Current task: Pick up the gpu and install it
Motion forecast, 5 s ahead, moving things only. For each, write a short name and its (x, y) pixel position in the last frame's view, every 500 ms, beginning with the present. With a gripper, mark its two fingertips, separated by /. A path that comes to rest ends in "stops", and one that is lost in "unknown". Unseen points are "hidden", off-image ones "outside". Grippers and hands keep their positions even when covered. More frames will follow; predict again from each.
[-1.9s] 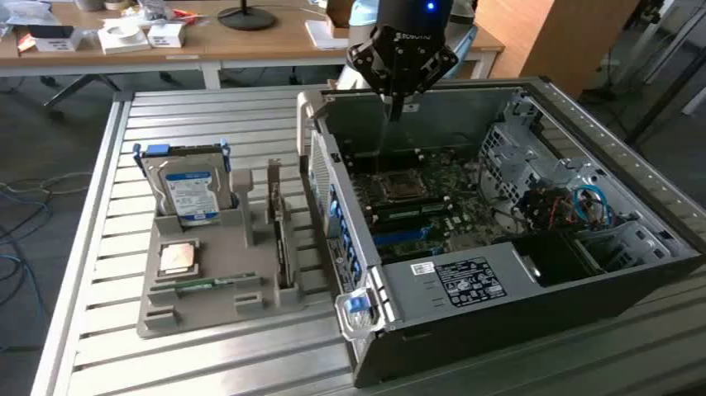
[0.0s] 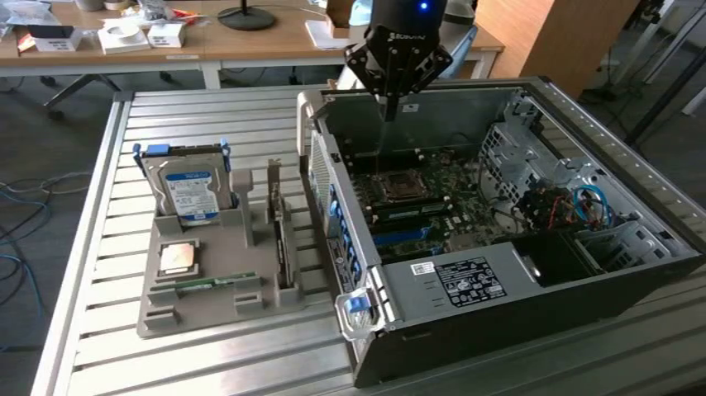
gripper: (387, 116)/(387, 116) (379, 117)/(379, 117) (372, 118)/(372, 118) (364, 119)/(364, 119) (356, 120)/(355, 120) (346, 121)/(345, 121) (333, 123)/(333, 123) (320, 124)/(320, 124) (304, 126)/(304, 126) (293, 128)/(293, 128) (283, 129)/(282, 129)

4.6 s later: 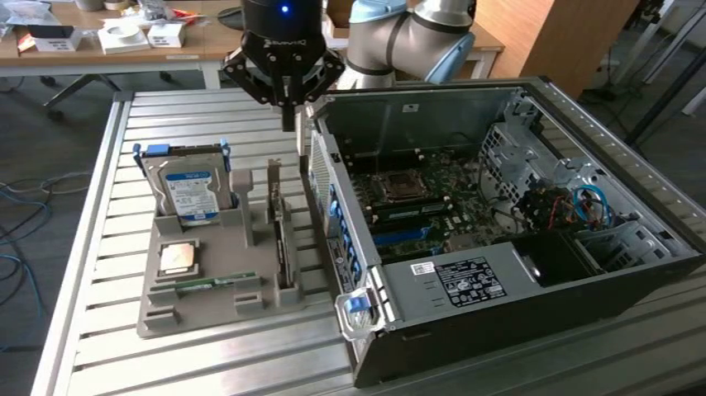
gripper: (291, 128)/(290, 128) (281, 129)/(280, 129) (277, 129)/(277, 129) (277, 130)/(276, 130) (276, 134)/(276, 134) (276, 139)/(275, 139) (276, 145)/(275, 145) (275, 151)/(274, 151) (274, 156)/(274, 156) stops

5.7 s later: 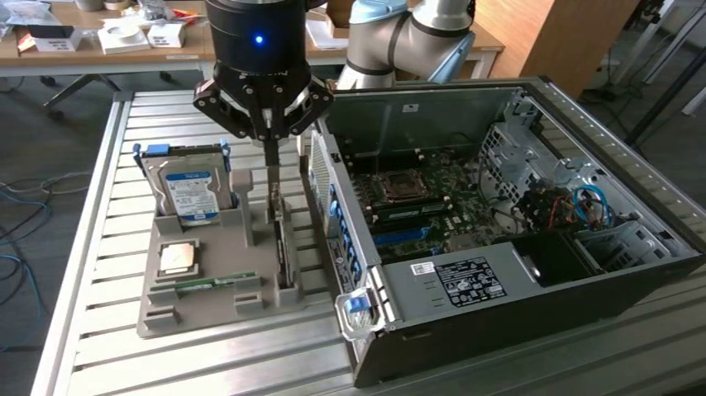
gripper: (273, 162)/(273, 162) (273, 162)/(273, 162) (273, 162)/(273, 162) (279, 162)/(267, 163) (287, 161)/(259, 163) (290, 160)/(256, 163) (290, 165)/(256, 168) (291, 171)/(257, 174) (291, 177)/(258, 179) (291, 182)/(259, 185) (291, 187)/(259, 190)

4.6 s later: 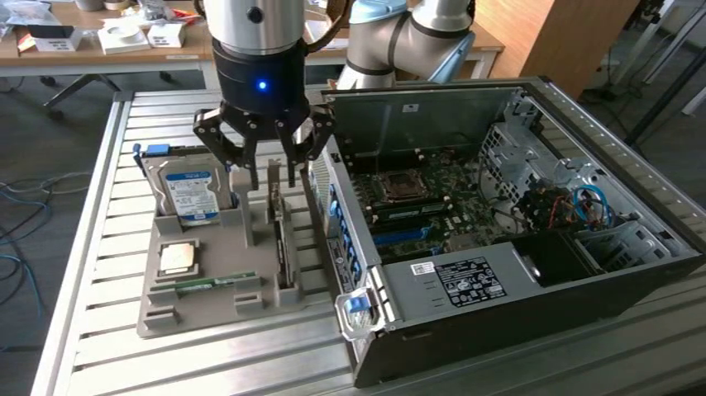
gripper: (291, 183)/(259, 186) (291, 188)/(259, 191) (292, 193)/(260, 196) (292, 198)/(261, 201) (292, 203)/(261, 206) (292, 208)/(262, 210) (292, 212)/(262, 214) (292, 215)/(263, 218) (292, 219)/(264, 222) (293, 222)/(264, 225) (293, 225)/(264, 228)

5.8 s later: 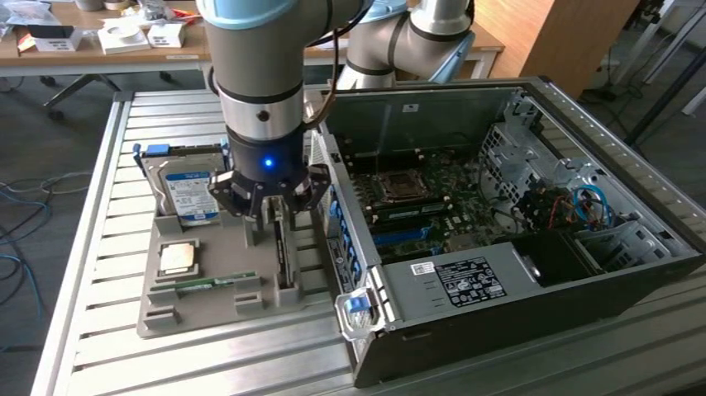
gripper: (293, 226)/(265, 229) (293, 227)/(265, 230) (294, 230)/(265, 233) (294, 232)/(266, 235) (294, 235)/(266, 238) stops

